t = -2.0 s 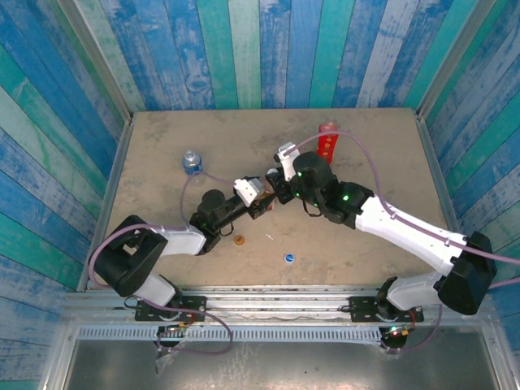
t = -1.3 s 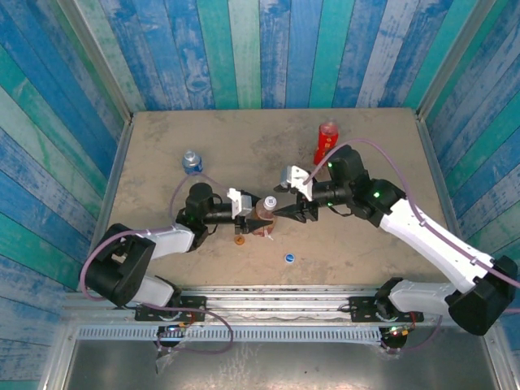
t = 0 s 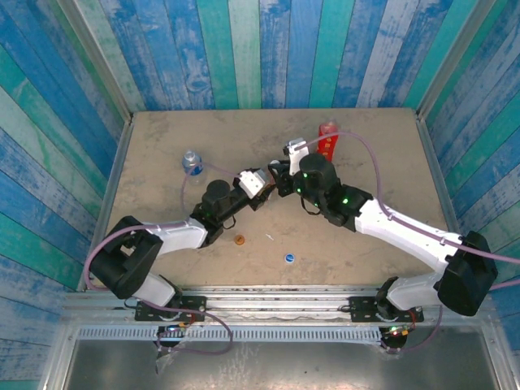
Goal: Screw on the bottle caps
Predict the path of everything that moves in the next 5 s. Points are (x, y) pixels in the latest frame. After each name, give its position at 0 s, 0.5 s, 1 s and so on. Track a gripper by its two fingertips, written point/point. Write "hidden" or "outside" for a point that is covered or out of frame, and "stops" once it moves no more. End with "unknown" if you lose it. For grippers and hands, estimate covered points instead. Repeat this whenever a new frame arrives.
amber tea bottle: (266, 185) (271, 198) (274, 210) (275, 193) (276, 175) (279, 191) (281, 206) (281, 200) (280, 187) (278, 175) (281, 188)
white bottle cap: (274, 166) (275, 181) (278, 193) (280, 174) (283, 154) (284, 172) (286, 191) (286, 184) (286, 170) (285, 157) (287, 172)
robot's left gripper: (266, 168)/(277, 181) (275, 184)/(278, 201) (280, 197)/(279, 214) (278, 178)/(284, 194) (276, 159)/(287, 172) (283, 184)/(285, 200) (288, 198)/(287, 215) (289, 196)/(287, 214) (287, 179)/(291, 196) (275, 161)/(288, 171) (280, 170)/(286, 186)
robot's right gripper: (270, 167)/(278, 164) (278, 191)/(286, 174) (274, 198)/(276, 187) (274, 178)/(279, 171) (277, 156)/(288, 152) (284, 183)/(295, 164) (280, 200)/(282, 188) (281, 201)/(284, 186) (282, 179)/(286, 172) (281, 156)/(289, 154) (284, 172)/(296, 157)

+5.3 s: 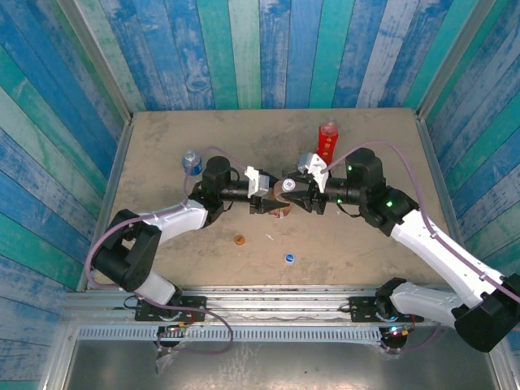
amber tea bottle: (283, 199) (282, 198) (276, 175) (271, 177) (275, 195) (276, 198) (275, 193) (274, 186) (272, 184) (285, 178) (282, 155)
white bottle cap: (288, 185) (287, 182) (281, 156) (276, 160) (277, 178) (278, 180) (277, 174) (274, 166) (273, 163) hidden hidden
robot's left gripper: (289, 187)/(289, 204) (288, 188)/(288, 205) (274, 160)/(286, 171) (265, 159)/(275, 171) (280, 184)/(281, 200) (282, 190)/(281, 206) (277, 175)/(281, 190) (275, 170)/(281, 184) (273, 169)/(280, 182) (254, 170)/(271, 194) (245, 174)/(264, 195)
robot's right gripper: (283, 194)/(289, 178) (284, 189)/(287, 181) (278, 157)/(285, 154) (270, 164)/(284, 156) (278, 186)/(286, 168) (273, 188)/(275, 180) (269, 173)/(274, 166) (269, 167)/(275, 161) (268, 164)/(275, 158) (287, 156)/(295, 153) (274, 126)/(281, 123)

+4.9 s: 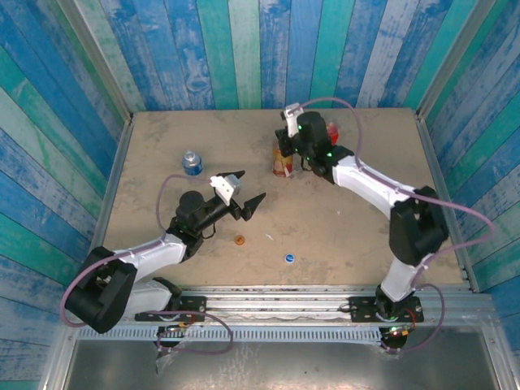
amber tea bottle: (283, 157) (278, 150) (273, 144) stops
red-labelled bottle: (326, 143) (326, 143) (326, 143) (326, 143) (326, 143) (326, 143) (326, 143) (324, 145) (311, 159) (290, 176) (285, 180)
robot's left gripper: (245, 173)/(264, 194) (247, 173)/(265, 195) (247, 173)/(266, 195) (249, 174)/(267, 197) (251, 174)/(268, 196) (251, 175)/(268, 196) (250, 174)/(268, 195) (251, 174)/(268, 195) (257, 173)/(274, 194) (273, 164)/(288, 184) (282, 169)/(289, 181)
robot's right gripper: (278, 132)/(285, 129) (264, 118)/(271, 115) (262, 121)/(276, 114) (276, 113)/(300, 104) (319, 113)/(347, 109) (316, 124)/(341, 121) (317, 125)/(338, 122) (317, 129)/(333, 127) (310, 141)/(325, 137) (280, 165)/(295, 158) (276, 168)/(293, 160)

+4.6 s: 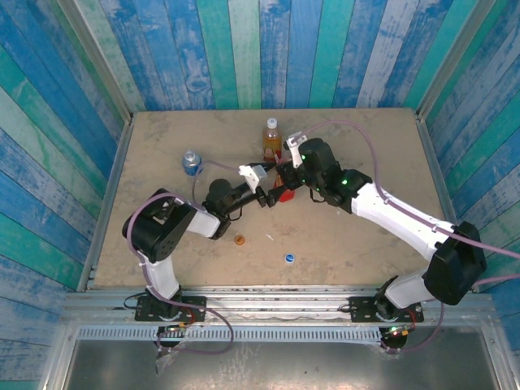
red-labelled bottle: (285, 180) (284, 180) (283, 179) (282, 180) (281, 184) (281, 187) (280, 190) (267, 188) (257, 187) stops
robot's left gripper: (276, 164)/(289, 183) (283, 169)/(290, 180) (282, 169)/(289, 180) (281, 169)/(289, 182) (280, 166)/(291, 183) (280, 167)/(289, 181) (280, 169)/(289, 181) (262, 169)/(271, 180) (252, 168)/(261, 178) stops
robot's right gripper: (277, 167)/(293, 160) (275, 168)/(294, 158) (283, 160)/(300, 153) (283, 157)/(292, 152) (279, 163)/(287, 158) (277, 166)/(285, 161) (274, 167)/(285, 161) (267, 203)/(279, 182) (251, 252)/(254, 234) (240, 247)/(243, 234) (238, 244)/(240, 237)

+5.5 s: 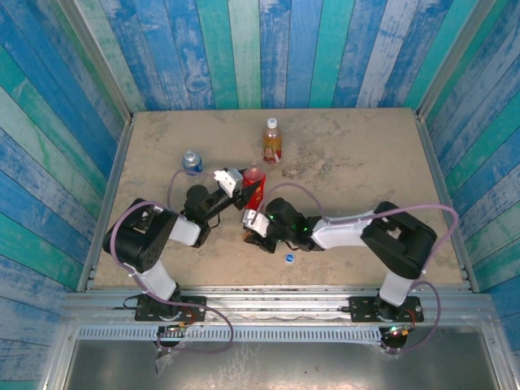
red-labelled bottle: (253, 188) (255, 188) (256, 191) (260, 195) (264, 199) stops
orange bottle cap: (248, 236) (262, 209) (262, 175) (263, 175) (264, 175) (264, 175) (264, 175) (264, 175) (265, 175) hidden hidden
robot's left gripper: (250, 170)/(260, 181) (251, 171)/(261, 182) (253, 173)/(262, 185) (263, 180)/(271, 192) stops
robot's right gripper: (247, 240)/(249, 233) (260, 214)/(264, 206) (259, 180)/(264, 173) (263, 176)/(269, 171) (262, 177)/(268, 171) (262, 179)/(268, 173) stops

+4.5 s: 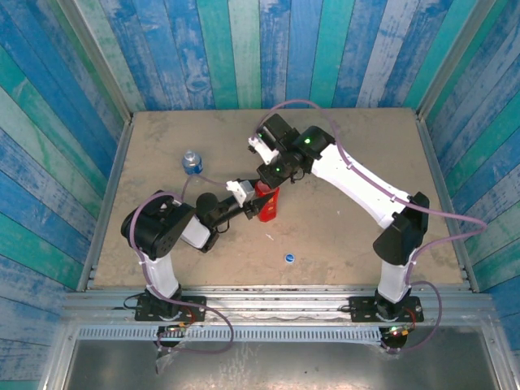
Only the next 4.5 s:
robot's right gripper: (262, 182)/(270, 176) (263, 181)/(270, 176) (263, 180)/(270, 175) (261, 180)/(270, 174) (260, 183)/(275, 172) (263, 180)/(280, 168) (267, 172)/(273, 168) stops

